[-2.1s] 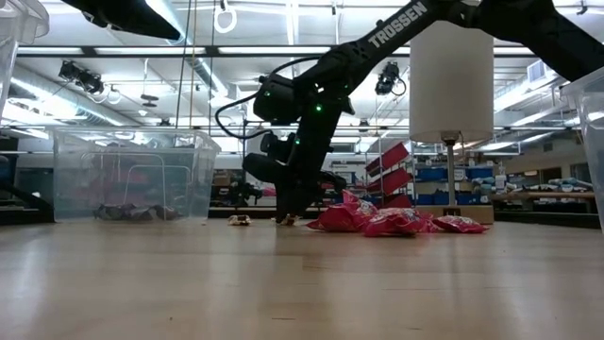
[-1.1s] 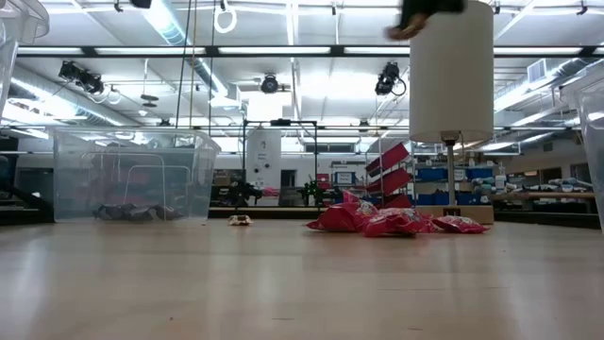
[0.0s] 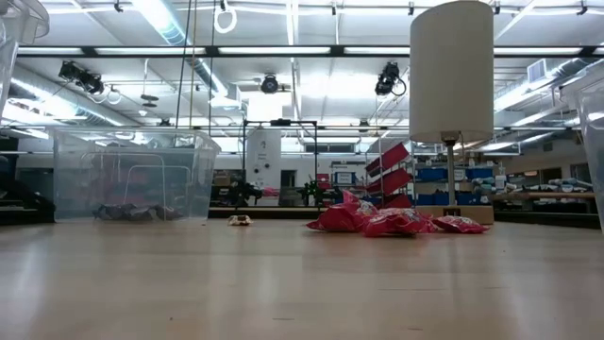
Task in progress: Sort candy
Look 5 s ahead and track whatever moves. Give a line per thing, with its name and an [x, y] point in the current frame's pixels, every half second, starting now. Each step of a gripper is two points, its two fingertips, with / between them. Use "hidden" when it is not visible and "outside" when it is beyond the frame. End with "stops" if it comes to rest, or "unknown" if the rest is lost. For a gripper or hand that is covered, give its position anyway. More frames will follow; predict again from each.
robot's right gripper: outside outside outside outside outside outside outside [487, 31]/[501, 40] outside [304, 11]/[310, 18] [289, 41]/[294, 45]

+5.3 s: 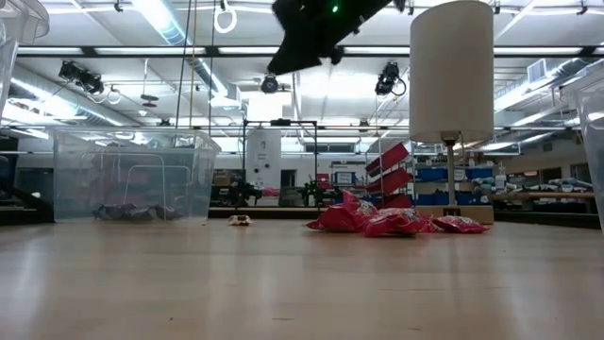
robot's left gripper: outside [189, 3]/[192, 0] [188, 5]/[192, 3] [188, 7]/[192, 5] [188, 8]/[191, 6] [187, 11]/[191, 10] stops
robot's right gripper: [270, 71]/[274, 73] [250, 119]/[255, 119] [234, 165]/[239, 163] [227, 191]/[234, 187] [227, 201]/[239, 196] [228, 203]/[241, 197] [229, 222]/[243, 216] [230, 227]/[243, 222] [230, 227]/[239, 223] [230, 223]/[238, 220] [230, 176]/[238, 176]

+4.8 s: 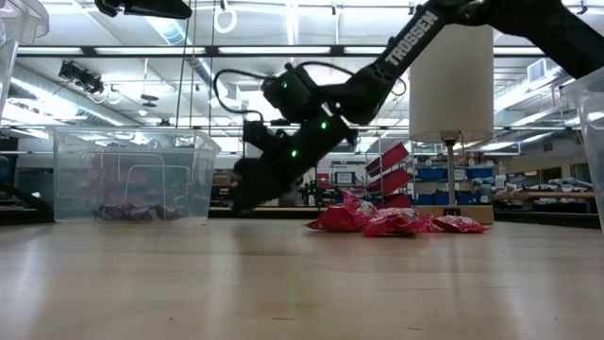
brown and white wrapped candy: hidden [252, 129] [320, 61] [441, 28] [569, 36] hidden hidden hidden hidden hidden hidden
robot's left gripper: [187, 16]/[191, 14] [187, 16]/[191, 14] [187, 16]/[190, 15] [187, 16]/[190, 15] [187, 14]/[191, 13] [187, 14]/[191, 11] [197, 18]/[202, 12] [211, 17]/[216, 11] stops
robot's right gripper: [233, 207]/[242, 204] [242, 125]/[247, 128] [306, 56]/[305, 63] [435, 9]/[426, 26] [588, 20]/[575, 47] outside outside outside outside outside outside

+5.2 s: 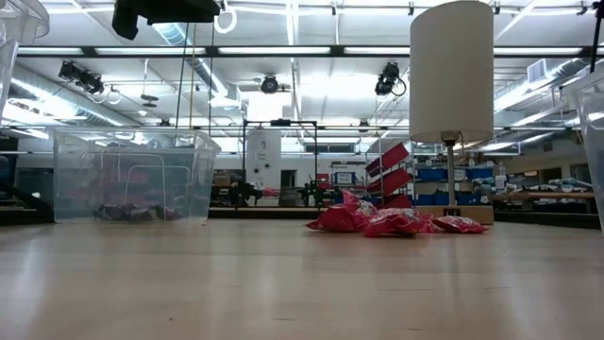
robot's left gripper: [212, 18]/[218, 11] [212, 18]/[218, 11] [212, 17]/[218, 11] [218, 14]/[223, 6] [220, 2]/outside outside outside [194, 4]/[198, 7] [193, 9]/[197, 13] [195, 15]/[198, 19] [194, 17]/[198, 21]
robot's right gripper: outside outside outside outside [367, 11]/[368, 19] [323, 82]/[328, 84] [320, 133]/[327, 133] [316, 158]/[321, 158] [318, 178]/[325, 178] [320, 190]/[327, 190] [325, 192]/[334, 192]

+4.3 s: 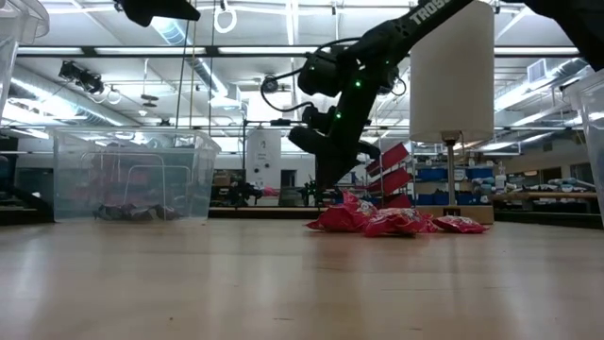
brown and white wrapped candy: hidden hidden hidden hidden hidden hidden hidden hidden [327, 186] [345, 134] [463, 50]
robot's right gripper: [319, 187]/[325, 187] [324, 191]/[332, 191] [324, 192]/[335, 192] [325, 192]/[336, 192] [325, 201]/[336, 201] [324, 226]/[336, 226] [324, 213]/[331, 213] [327, 213]/[327, 213] [326, 202]/[326, 202] [325, 128]/[325, 128] [452, 48]/[452, 48]

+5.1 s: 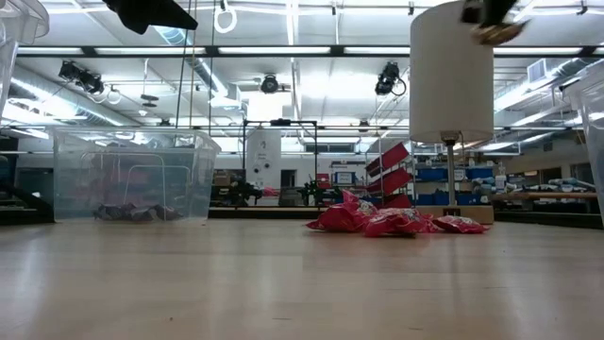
brown and white wrapped candy: [498, 33] [583, 4] hidden hidden hidden hidden hidden hidden hidden hidden hidden
robot's right gripper: [491, 28]/[491, 28] outside outside outside outside outside outside [547, 33]/[546, 38] [445, 31]/[445, 36] [392, 58]/[393, 61] [383, 118]/[385, 119]

